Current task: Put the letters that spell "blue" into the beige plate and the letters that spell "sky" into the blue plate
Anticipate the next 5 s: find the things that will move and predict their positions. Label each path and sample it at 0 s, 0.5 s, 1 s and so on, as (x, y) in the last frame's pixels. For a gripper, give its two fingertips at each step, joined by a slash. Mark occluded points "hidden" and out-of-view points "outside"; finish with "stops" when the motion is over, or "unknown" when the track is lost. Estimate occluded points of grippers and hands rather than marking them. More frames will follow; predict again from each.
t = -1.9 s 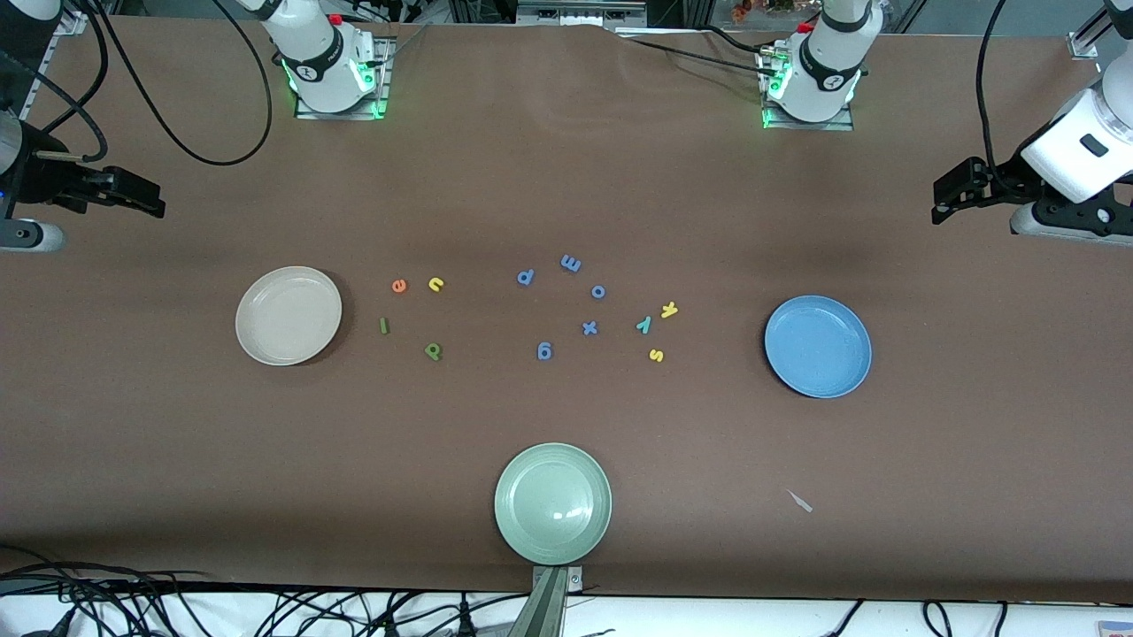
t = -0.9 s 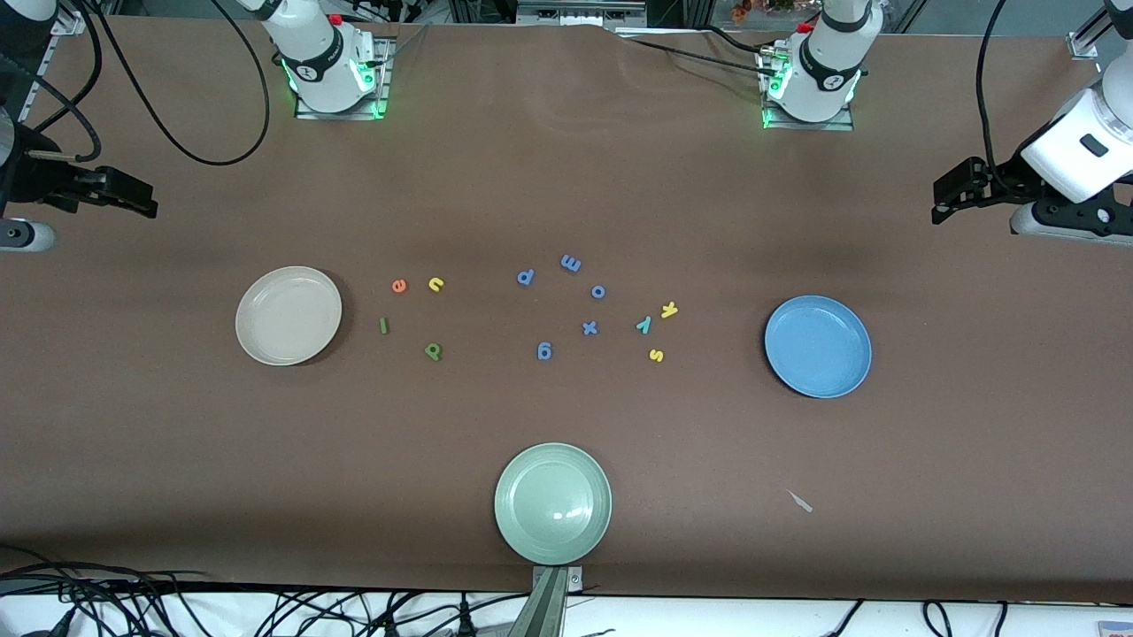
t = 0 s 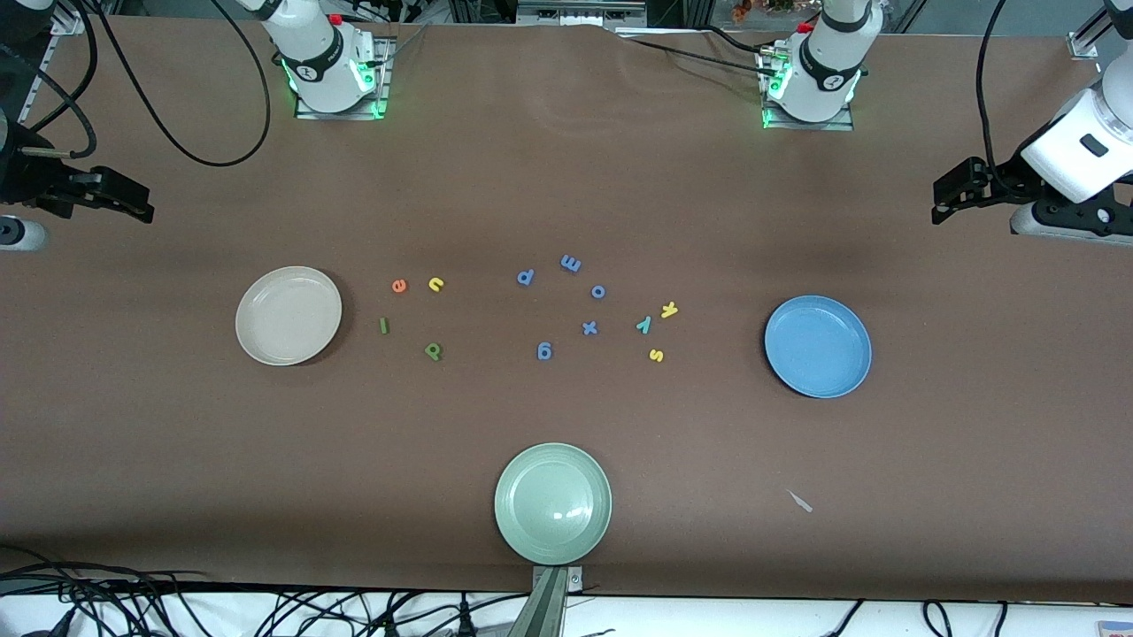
robot's left gripper: (935, 218)/(1007, 227) (935, 218)/(1007, 227) (935, 218)/(1007, 227) (935, 218)/(1007, 227) (935, 218)/(1007, 227) (935, 218)/(1007, 227) (935, 218)/(1006, 227) (848, 227)/(914, 243) (744, 309)/(802, 319) (659, 357)/(707, 343) (650, 383)/(686, 353)
robot's right gripper: (76, 213)/(150, 217) (76, 214)/(149, 218) (76, 215)/(149, 219) (78, 216)/(151, 220) (81, 218)/(153, 222) (81, 218)/(153, 222) (80, 219)/(153, 223) (102, 226)/(173, 228) (159, 260)/(225, 258) (277, 317)/(334, 315) (325, 338)/(375, 335)

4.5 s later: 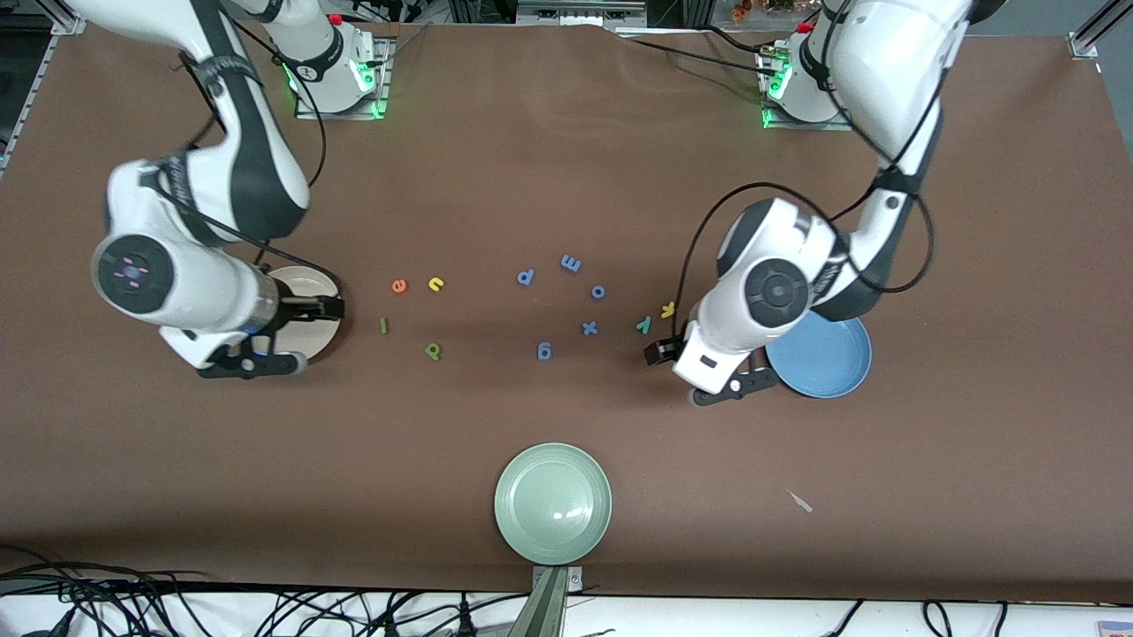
green letter l: (384, 326) (384, 326) (384, 326) (384, 326) (384, 326) hidden hidden hidden hidden hidden (312, 322)
robot's left gripper: (659, 357)/(707, 343) (650, 383)/(686, 353) (641, 367)/(674, 338) (645, 359)/(663, 343) (646, 358)/(655, 350) (660, 371)/(668, 363) (730, 360)/(740, 353) (781, 339)/(792, 335) (799, 325)/(809, 322) (795, 327)/(817, 322) (769, 332)/(815, 324)
robot's right gripper: (277, 317)/(334, 315) (325, 338)/(375, 335) (352, 328)/(397, 324) (364, 325)/(394, 321) (374, 325)/(388, 323) (379, 328)/(383, 327) (324, 322)/(329, 321) (286, 317)/(300, 315) (297, 308)/(344, 307) (325, 292)/(373, 290) (354, 284)/(400, 279)

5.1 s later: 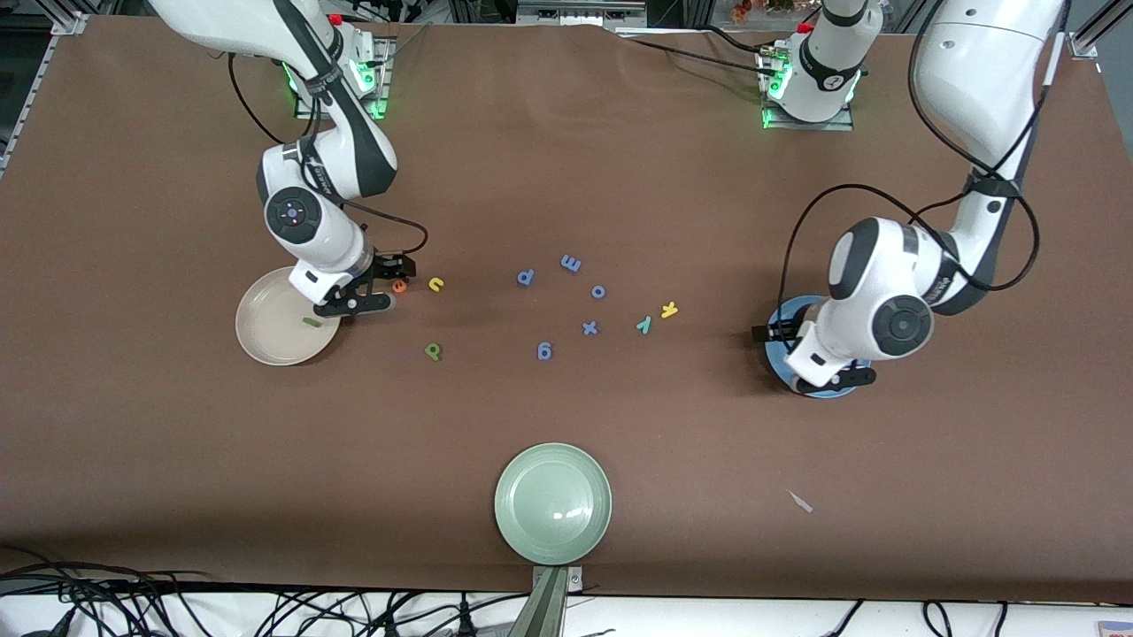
orange letter e: (398, 285) (398, 285) (398, 285) (398, 285) (393, 288) hidden (322, 315) hidden (322, 315) stops
teal letter y: (644, 324) (644, 324) hidden hidden hidden hidden hidden hidden hidden hidden (793, 345)
robot's left gripper: (762, 331)/(809, 324) (712, 317)/(760, 315) (651, 314)/(698, 318) (625, 311)/(668, 318) (627, 313)/(658, 321) (632, 319)/(648, 323) (636, 329)/(648, 332) (682, 330)/(696, 333) (786, 331)/(799, 335) (788, 327)/(815, 335) (722, 319)/(773, 316)
robot's right gripper: (358, 284)/(403, 279) (372, 288)/(416, 282) (384, 286)/(410, 283) (389, 286)/(406, 284) (384, 285)/(398, 283) (322, 302)/(336, 299) (294, 313)/(321, 309) (332, 310)/(380, 308) (382, 291)/(428, 297) (408, 277)/(449, 291) (412, 278)/(448, 291)

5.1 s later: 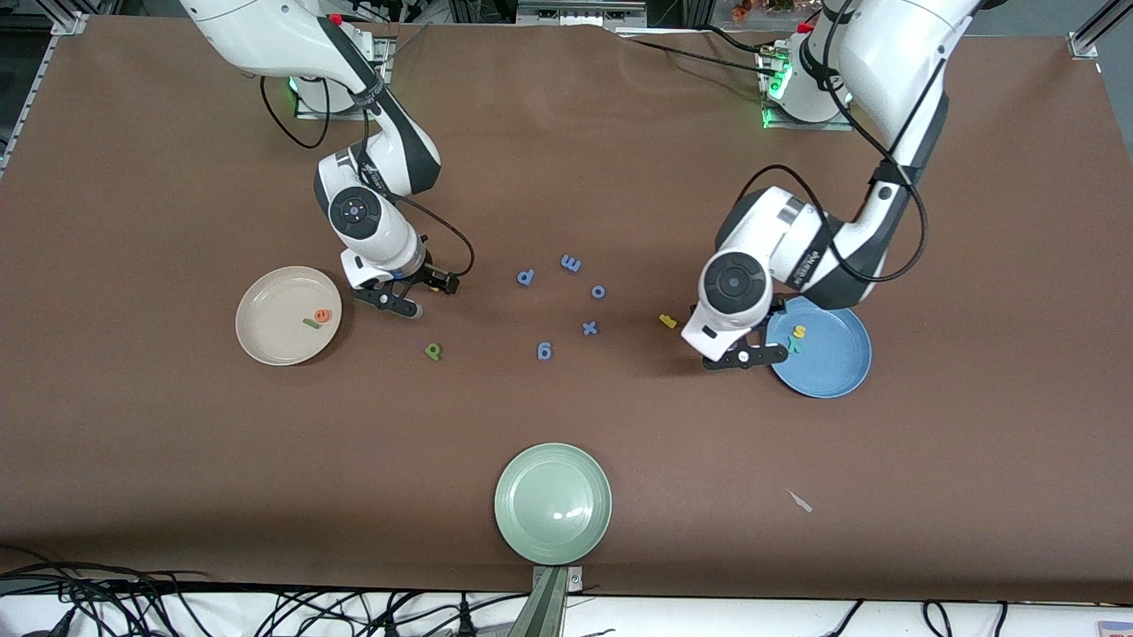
yellow letter u: hidden (436, 283) (434, 285) (432, 287) hidden hidden (303, 336) hidden (303, 336) stops
yellow letter k: (667, 320) hidden hidden hidden hidden hidden hidden hidden hidden hidden (827, 345)
robot's left gripper: (713, 317)/(764, 311) (663, 339)/(698, 306) (653, 340)/(676, 303) (659, 333)/(678, 304) (661, 331)/(673, 313) (667, 329)/(669, 326) (710, 327)/(713, 323) (796, 335)/(801, 333) (806, 333)/(834, 330) (795, 321)/(852, 317) (816, 272)/(884, 272)
robot's right gripper: (414, 279)/(448, 290) (425, 280)/(447, 287) (431, 282)/(442, 286) (416, 289)/(428, 293) (358, 304)/(371, 306) (299, 317)/(313, 316) (289, 322)/(332, 319) (341, 325)/(389, 324) (389, 337)/(434, 344) (404, 341)/(448, 350) (416, 345)/(444, 351)

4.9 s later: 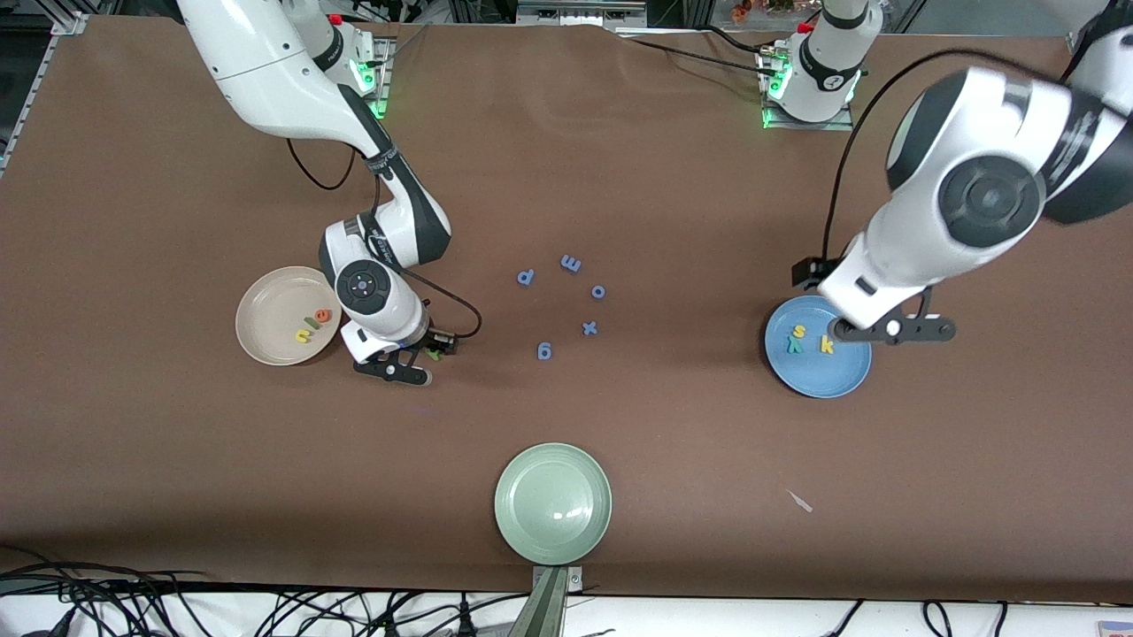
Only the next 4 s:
green letter b: (432, 350) (432, 350) (432, 350) hidden hidden (306, 308) stops
robot's left gripper: (809, 282)/(875, 281) (884, 223)/(954, 228) (891, 197)/(960, 204) stops
robot's right gripper: (412, 344)/(446, 351) (426, 348)/(440, 351) (425, 350)/(438, 353) (367, 344)/(382, 344) (295, 310)/(310, 309) (269, 302)/(315, 301) (231, 274)/(290, 272) (179, 243)/(245, 240) (119, 226)/(187, 227)

